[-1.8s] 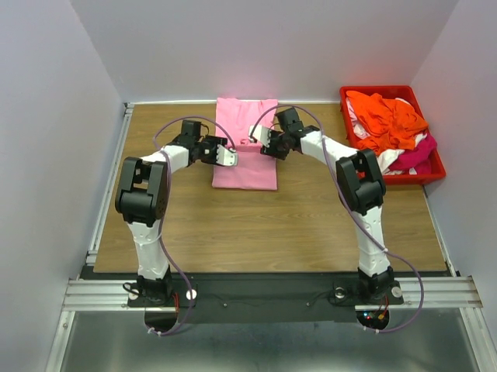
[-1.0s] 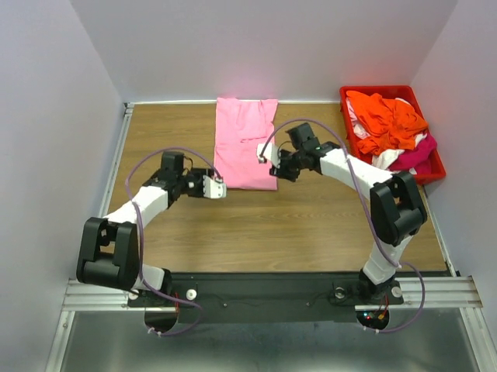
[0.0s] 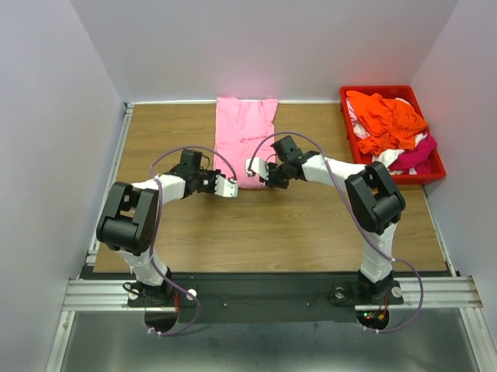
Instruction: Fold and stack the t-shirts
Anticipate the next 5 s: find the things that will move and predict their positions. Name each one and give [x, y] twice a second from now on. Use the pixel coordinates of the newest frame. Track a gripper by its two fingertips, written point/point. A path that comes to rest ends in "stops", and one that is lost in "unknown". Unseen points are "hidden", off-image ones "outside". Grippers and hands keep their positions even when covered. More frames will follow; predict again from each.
pink t-shirt: [245, 144] [245, 159] [246, 181] [248, 198] [247, 195] [245, 189] [254, 220] [251, 227] [249, 232] stops
robot's left gripper: [218, 179]/[217, 180] [216, 180]/[216, 180] [216, 216]/[216, 216] [213, 234]/[213, 234] [214, 190]/[214, 190] [216, 172]/[216, 172] [221, 204]/[221, 204] [222, 197]/[222, 205] [247, 199]/[246, 208] [251, 208]/[250, 214] [250, 214]/[250, 214]
robot's right gripper: [269, 185]/[269, 185] [272, 182]/[272, 182] [285, 213]/[285, 213] [287, 224]/[287, 224] [279, 185]/[279, 185] [272, 175]/[272, 175] [281, 205]/[281, 205] [277, 199]/[278, 192] [254, 194]/[258, 190] [249, 198]/[252, 195] [251, 202]/[253, 198]

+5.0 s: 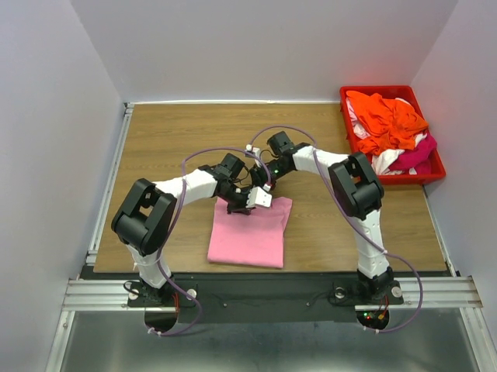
pink t-shirt: [249, 232] [249, 232] [249, 232] [249, 229] [250, 224] [259, 204] [259, 204] [259, 204] [260, 203] [264, 199] [265, 198]
robot's left gripper: [250, 214]/[250, 214] [250, 213]/[250, 213] [250, 212]/[250, 212] [249, 205]/[249, 205] [252, 193]/[252, 193] [254, 188]/[254, 189] [249, 163]/[250, 178] [237, 173]/[240, 184] [234, 195]/[237, 202] [234, 199]/[238, 205] [233, 158]/[239, 166]
robot's right gripper: [250, 202]/[253, 198] [251, 199]/[252, 198] [251, 204]/[251, 204] [252, 210]/[252, 210] [252, 211]/[252, 211] [261, 185]/[265, 181] [275, 163]/[283, 157] [279, 175]/[287, 169] [289, 180]/[290, 179] [292, 170]/[292, 170] [293, 175]/[293, 175]

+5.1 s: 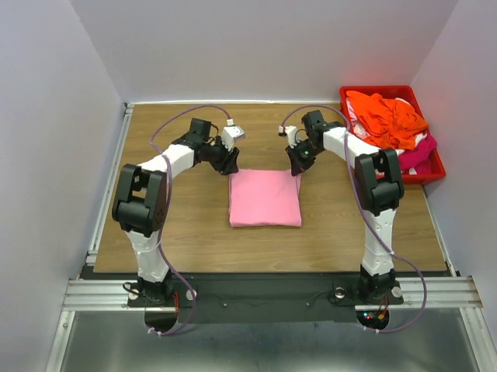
pink t-shirt: [265, 198] [260, 189] [260, 189] [260, 188] [261, 181] [260, 181] [260, 181] [259, 180] [256, 179] stops
robot's left gripper: [233, 164]/[239, 171] [230, 164]/[231, 164] [233, 142]/[239, 146] [246, 172]/[250, 172] [242, 167]/[246, 167] [245, 190]/[248, 190] [253, 194]/[255, 196] [247, 209]/[248, 208] [233, 205]/[235, 205] [246, 168]/[264, 179] [246, 179]/[266, 187]
robot's right gripper: [293, 175]/[293, 175] [291, 168]/[291, 168] [278, 148]/[285, 145] [271, 171]/[276, 173] [271, 166]/[276, 168] [272, 198]/[275, 200] [270, 192]/[272, 193] [271, 206]/[273, 207] [277, 203]/[279, 204] [295, 169]/[306, 172] [302, 169]/[317, 172]

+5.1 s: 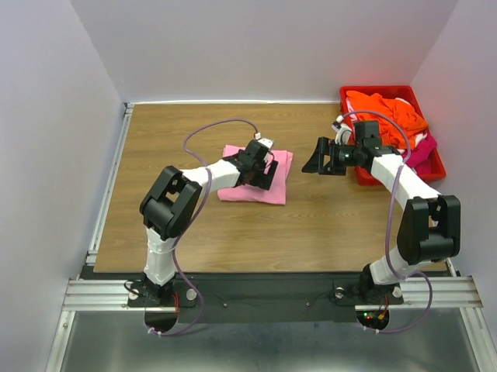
pink t-shirt: [255, 175] [204, 159] [173, 142] [163, 135] [158, 136] [158, 136] [158, 136] [157, 131] [154, 124] stops
robot's left gripper: [245, 176]/[265, 184] [196, 160]/[216, 164] [161, 144]/[180, 149] [150, 135]/[169, 142] [139, 125]/[159, 133] [137, 145]/[159, 150] [148, 163]/[168, 167] [153, 154]/[171, 156] [154, 143]/[171, 145] [153, 144]/[173, 147] [158, 133]/[182, 141]
robot's right gripper: [302, 170]/[318, 172] [304, 169]/[319, 172] [304, 170]/[320, 173] [304, 170]/[320, 173] [305, 169]/[321, 171] [306, 167]/[322, 169] [306, 167]/[322, 168] [306, 168]/[321, 170] [305, 169]/[320, 172] [306, 163]/[322, 165] [319, 159]/[338, 158]

